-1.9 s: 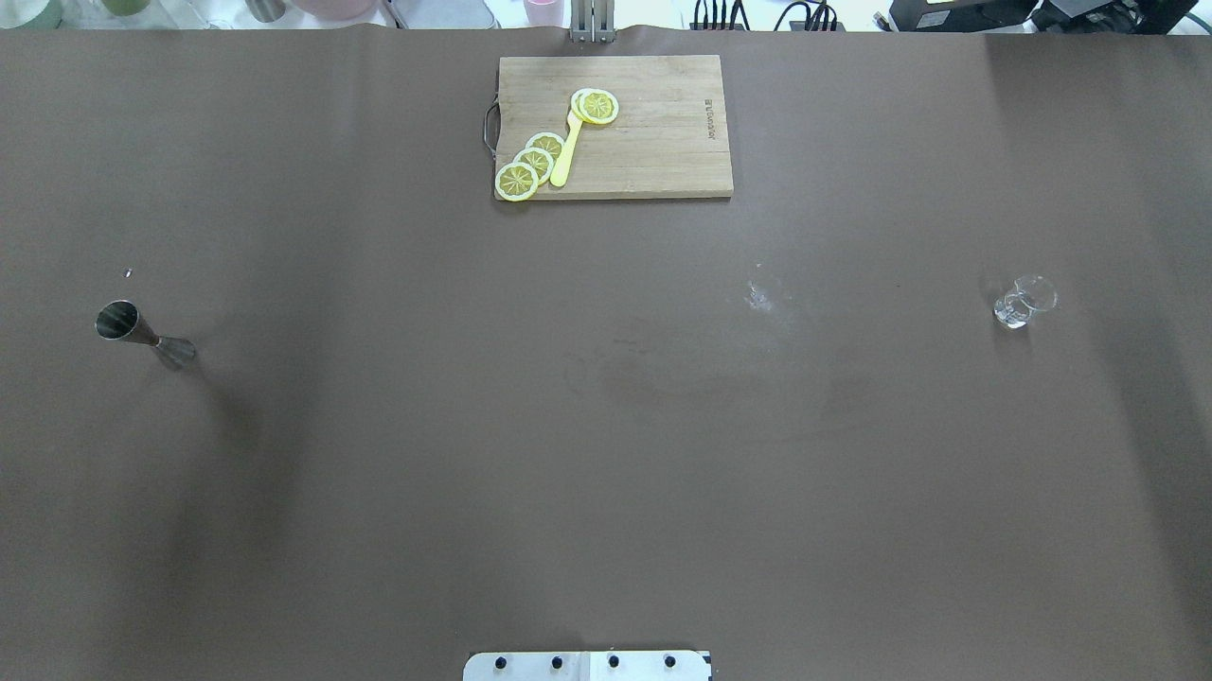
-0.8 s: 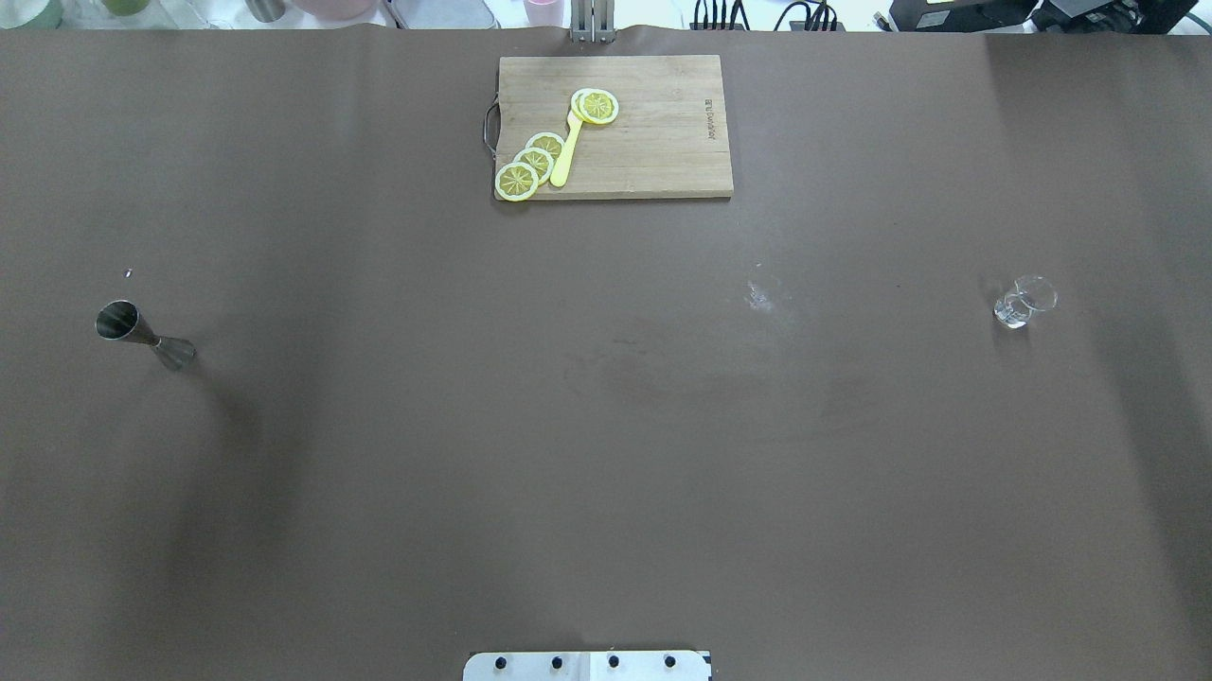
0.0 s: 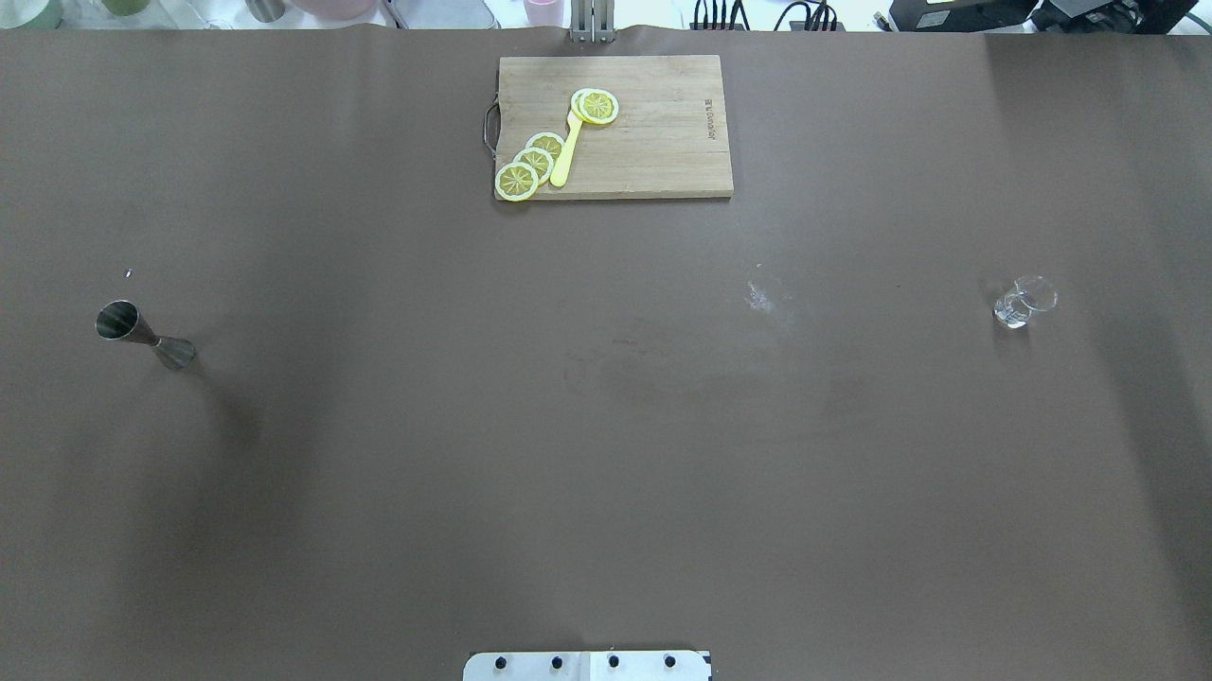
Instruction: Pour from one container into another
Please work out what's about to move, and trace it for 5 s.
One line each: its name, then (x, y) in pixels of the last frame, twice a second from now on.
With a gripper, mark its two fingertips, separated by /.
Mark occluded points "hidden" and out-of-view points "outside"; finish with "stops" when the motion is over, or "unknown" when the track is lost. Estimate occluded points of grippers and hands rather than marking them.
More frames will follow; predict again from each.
robot's left gripper: outside outside outside outside outside outside outside/(52, 133) outside/(74, 189) (10, 230)/(96, 228) (47, 266)/(128, 267) (73, 300)/(148, 303)

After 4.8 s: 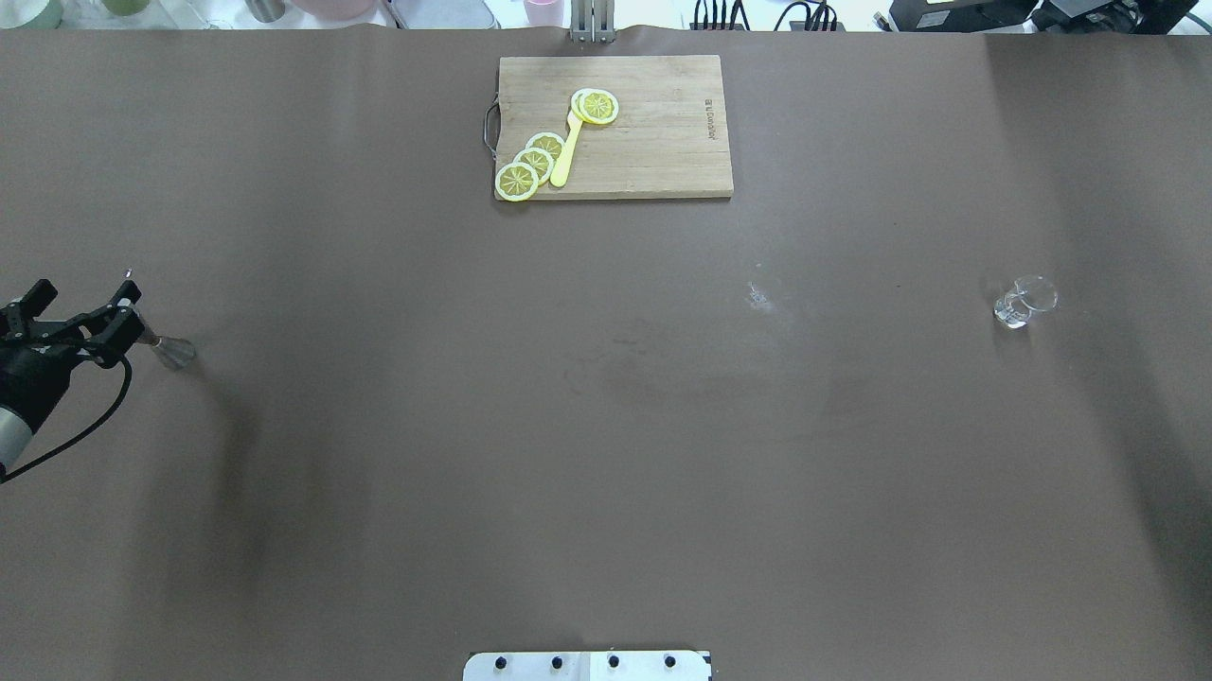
robot's left gripper: (61, 286)/(138, 289) (90, 313)/(162, 316) (107, 318)/(177, 320) (108, 324)/(177, 324) (115, 329)/(181, 329) (122, 328)/(180, 328) (144, 323)/(179, 323) (152, 322)/(174, 322) (154, 321)/(172, 322) (156, 318)/(171, 318) (154, 307)/(169, 306)
robot's right gripper: outside (1182, 314)/outside (1141, 301)/(1177, 256) (1095, 301)/(1134, 261) (1051, 302)/(1091, 261) (1039, 308)/(1079, 267) (1016, 313)/(1055, 273) stops

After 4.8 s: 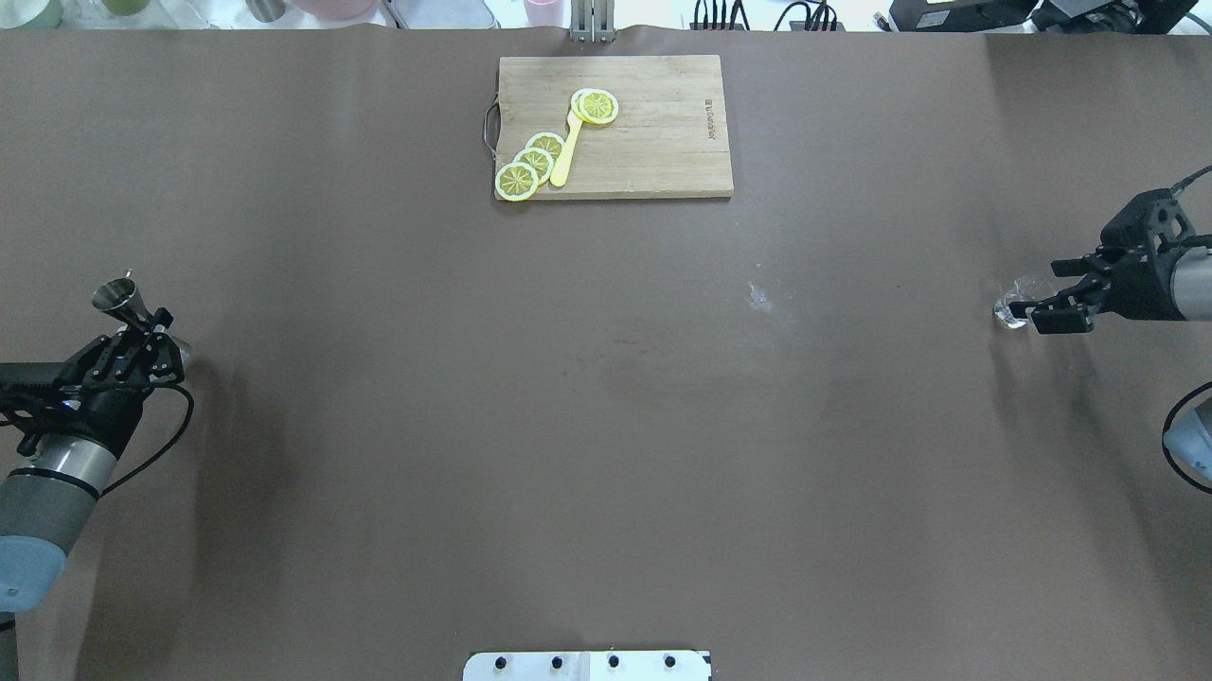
steel jigger: (138, 320) (168, 313) (198, 306) (233, 293) (281, 264) (344, 238) (433, 215) (506, 198) (581, 211) (618, 215) (645, 216)
small clear glass measuring cup: (1025, 303) (1023, 303) (1022, 303) (1022, 299) (1025, 285) (1019, 271) (997, 256) (959, 232) (888, 217) (861, 217) (847, 221)
robot's left gripper: (155, 313)/(170, 313) (155, 298)/(171, 297) (178, 289)/(194, 289) (246, 294)/(260, 295) (285, 267)/(301, 271) (345, 239)/(360, 246) (432, 222)/(445, 231) (510, 215)/(521, 227) (576, 222)/(584, 237) (621, 237)/(626, 253) (652, 232)/(656, 248)
robot's right gripper: (1011, 308)/(1051, 270) (999, 318)/(1036, 279) (992, 324)/(1027, 286) (993, 318)/(1016, 292) (998, 307)/(1016, 283) (992, 302)/(1008, 276) (976, 280)/(987, 248) (924, 259)/(935, 225) (860, 252)/(870, 219) (838, 231)/(848, 197) (835, 235)/(844, 198)

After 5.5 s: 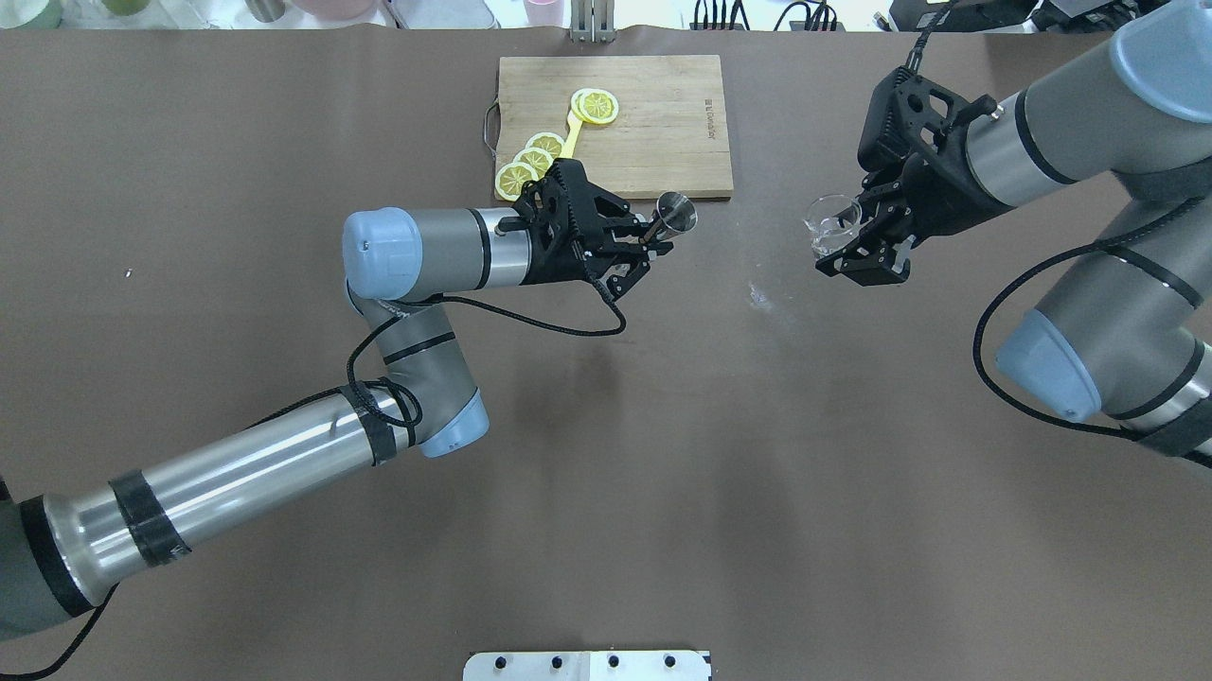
steel jigger: (670, 218) (684, 223) (698, 228) (712, 233) (714, 233) stops
small clear glass measuring cup: (833, 225) (817, 219) (801, 214) (784, 208) (767, 213) (759, 215) (756, 217) (754, 220) (750, 217) (746, 214) hidden
robot's left gripper: (669, 232)/(674, 247) (687, 234)/(693, 249) (702, 242)/(707, 257) (706, 249)/(712, 265) (708, 249)/(714, 265) (710, 250)/(715, 265) (710, 247)/(715, 262) (712, 248)/(718, 264) stops
robot's right gripper: (819, 271)/(829, 234) (805, 275)/(817, 239) (790, 262)/(803, 227) (782, 253)/(795, 219) (770, 258)/(784, 224) (764, 260)/(778, 225) (762, 267)/(775, 231) (767, 269)/(779, 232) stops

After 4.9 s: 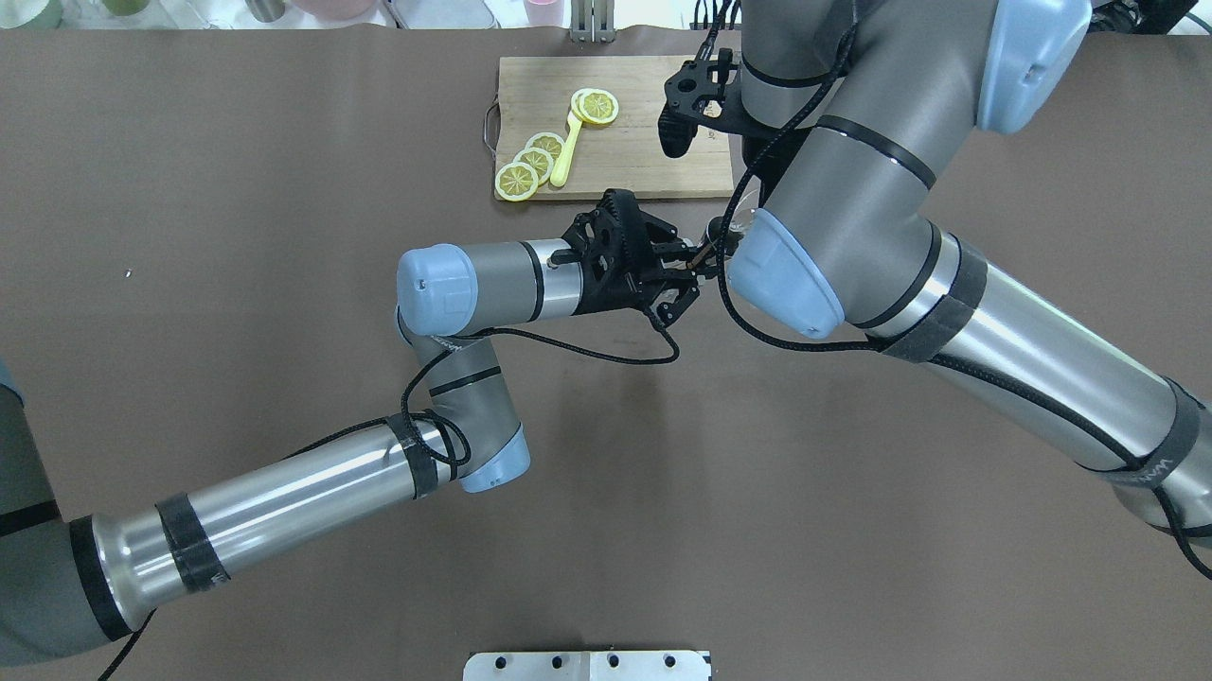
steel jigger: (720, 240) hidden hidden hidden hidden (722, 242) (723, 240) (720, 242) (689, 248) (588, 261) (495, 264)
small clear glass measuring cup: hidden hidden hidden hidden hidden hidden (765, 225) (803, 210) (839, 208) (941, 221) (1008, 245)
robot's left gripper: (715, 255)/(720, 271) (716, 257)/(721, 273) (716, 258)/(722, 274) (718, 257)/(724, 273) (719, 257)/(725, 273) (719, 257)/(725, 273) (721, 255)/(727, 272) (719, 256)/(725, 272) (679, 264)/(684, 280) (603, 269)/(609, 285) (516, 275)/(523, 290)
robot's right gripper: (774, 263)/(785, 226) (774, 271)/(785, 234) (775, 271)/(785, 234) (775, 270)/(786, 233) (776, 269)/(786, 232) (793, 275)/(802, 236) (793, 266)/(802, 228) (819, 250)/(827, 211) (866, 251)/(874, 211) (939, 260)/(947, 222) (998, 282)/(1010, 247)

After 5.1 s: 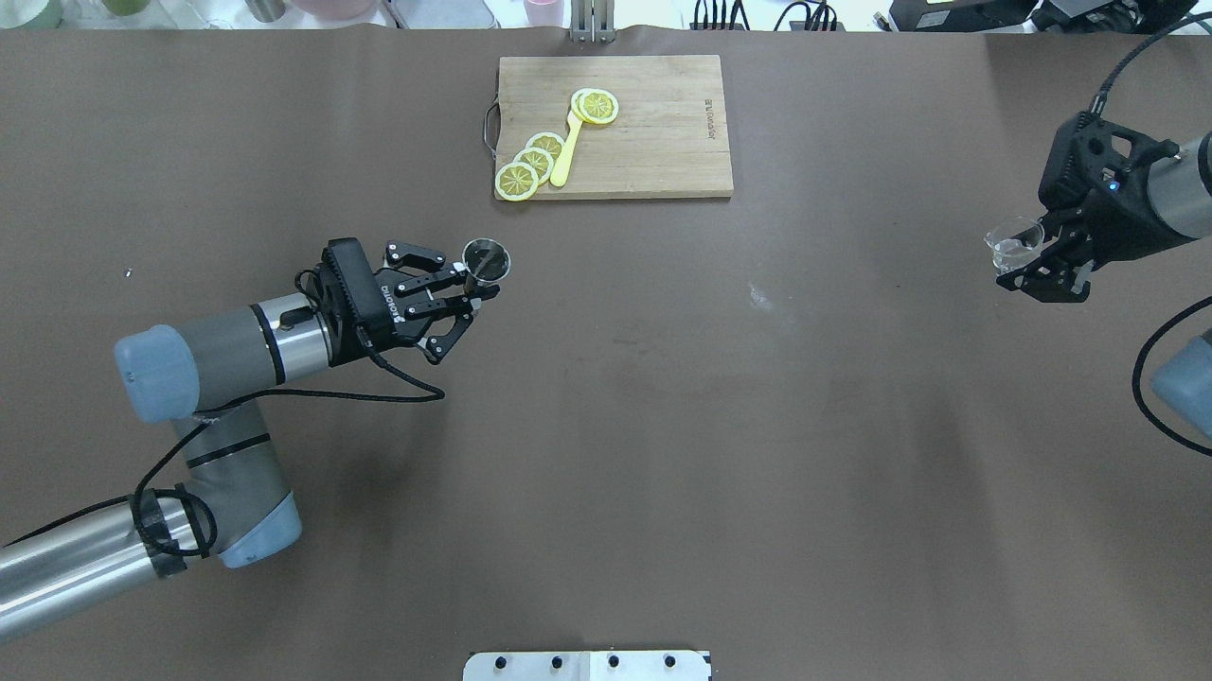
steel jigger: (485, 265) (369, 249) (285, 229) (214, 216) (142, 225) (121, 238) (109, 243) (101, 259) (103, 267) stops
small clear glass measuring cup: (1015, 248) (1074, 275) (1105, 299) (1138, 321) (1154, 322) (1126, 301) (1095, 294) (1051, 293) (1011, 293) (988, 294) (976, 295)
robot's left gripper: (505, 274)/(512, 290) (401, 251)/(412, 265) (299, 224)/(313, 234) (224, 204)/(240, 210) (163, 216)/(180, 220) (141, 230)/(158, 232) (124, 238)/(141, 238) (113, 247)/(131, 248) (114, 256)/(131, 256) stops
robot's right gripper: (1003, 284)/(1015, 249) (1051, 305)/(1065, 273) (1080, 329)/(1096, 301) (1119, 354)/(1137, 330) (1125, 343)/(1146, 320) (1099, 320)/(1120, 298) (1053, 307)/(1073, 284) (1020, 307)/(1040, 284) (988, 302)/(1007, 279) (956, 307)/(974, 284) (949, 309)/(967, 286)

